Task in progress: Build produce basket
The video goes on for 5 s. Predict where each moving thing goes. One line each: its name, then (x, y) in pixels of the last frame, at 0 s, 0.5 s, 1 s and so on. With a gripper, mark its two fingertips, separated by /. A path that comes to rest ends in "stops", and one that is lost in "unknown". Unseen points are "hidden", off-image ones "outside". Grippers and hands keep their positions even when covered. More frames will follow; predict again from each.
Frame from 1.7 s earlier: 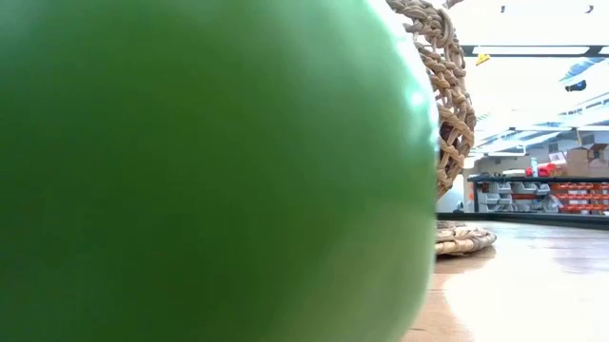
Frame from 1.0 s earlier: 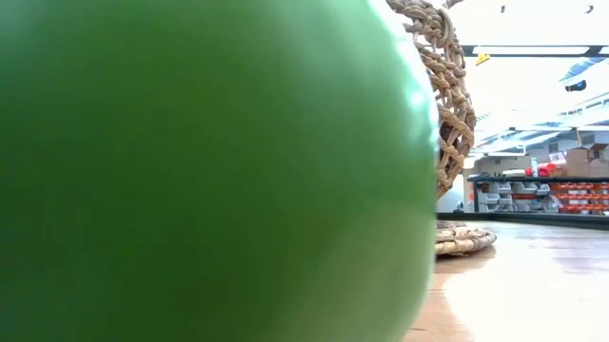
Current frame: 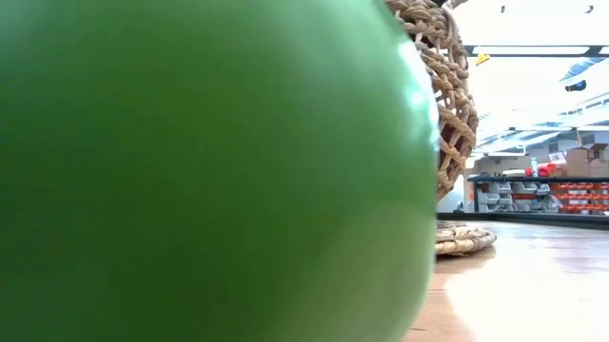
robot's right gripper: (352, 82)/(332, 91) outside/(308, 10) outside outside outside outside outside outside outside outside outside

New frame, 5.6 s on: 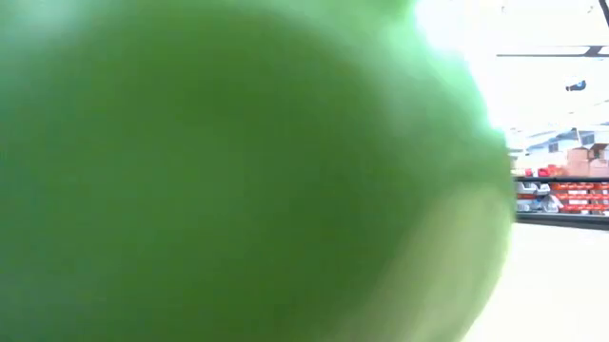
green bell pepper: (238, 157) (167, 79) (95, 2) hidden hidden hidden hidden hidden hidden hidden hidden
robot's right gripper: outside/(126, 100) outside/(111, 16) outside outside outside outside outside outside outside outside outside

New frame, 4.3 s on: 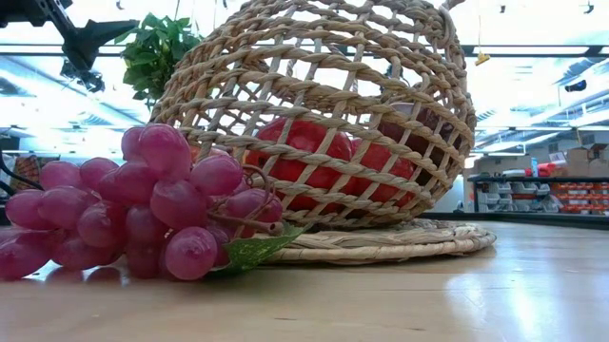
green bell pepper: hidden hidden hidden hidden (362, 0) (362, 17) (360, 56) (364, 79) (339, 117) (329, 130) (329, 130)
robot's right gripper: outside outside outside outside outside outside (344, 21)/(333, 51) (354, 42)/(342, 77) (362, 32)/(350, 75) outside/(364, 22) outside

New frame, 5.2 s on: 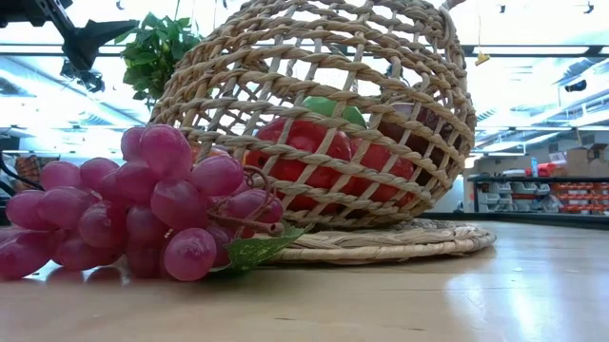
robot's left gripper: (132, 7)/outside (132, 7)/outside (136, 17)/outside (134, 34)/outside (122, 56)/(131, 6) (136, 36)/outside (163, 11)/(193, 3) (231, 4)/outside (237, 59)/(267, 48) (235, 60)/(263, 55) (251, 93)/(283, 78)
robot's right gripper: outside outside outside outside/(474, 31) outside/(467, 42) (481, 43)/(463, 98) (482, 54)/(464, 106) stops

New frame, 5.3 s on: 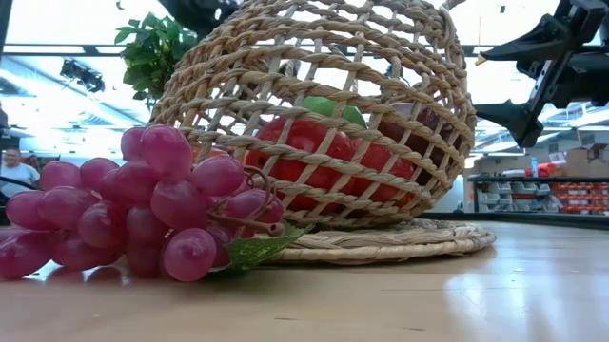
robot's left gripper: (265, 118)/(296, 102) (261, 167)/(292, 158) (238, 173)/(269, 171) (214, 172)/(241, 182) (202, 171)/(219, 186) (196, 170)/(202, 187) (199, 169)/(195, 185) (190, 181)/(184, 197) (199, 186)/(194, 200) (203, 186)/(196, 200) (212, 184)/(190, 197)

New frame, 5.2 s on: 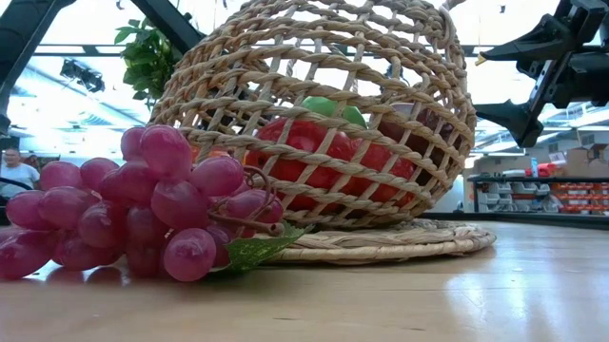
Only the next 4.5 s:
small orange fruit: hidden hidden hidden hidden hidden (280, 103) (294, 12) hidden hidden hidden
robot's left gripper: (214, 180)/(190, 193) (224, 188)/(199, 198) (225, 194)/(201, 201) (219, 194)/(202, 200) (230, 172)/(221, 178) (271, 98)/(279, 102) (283, 24)/(300, 5) outside outside outside

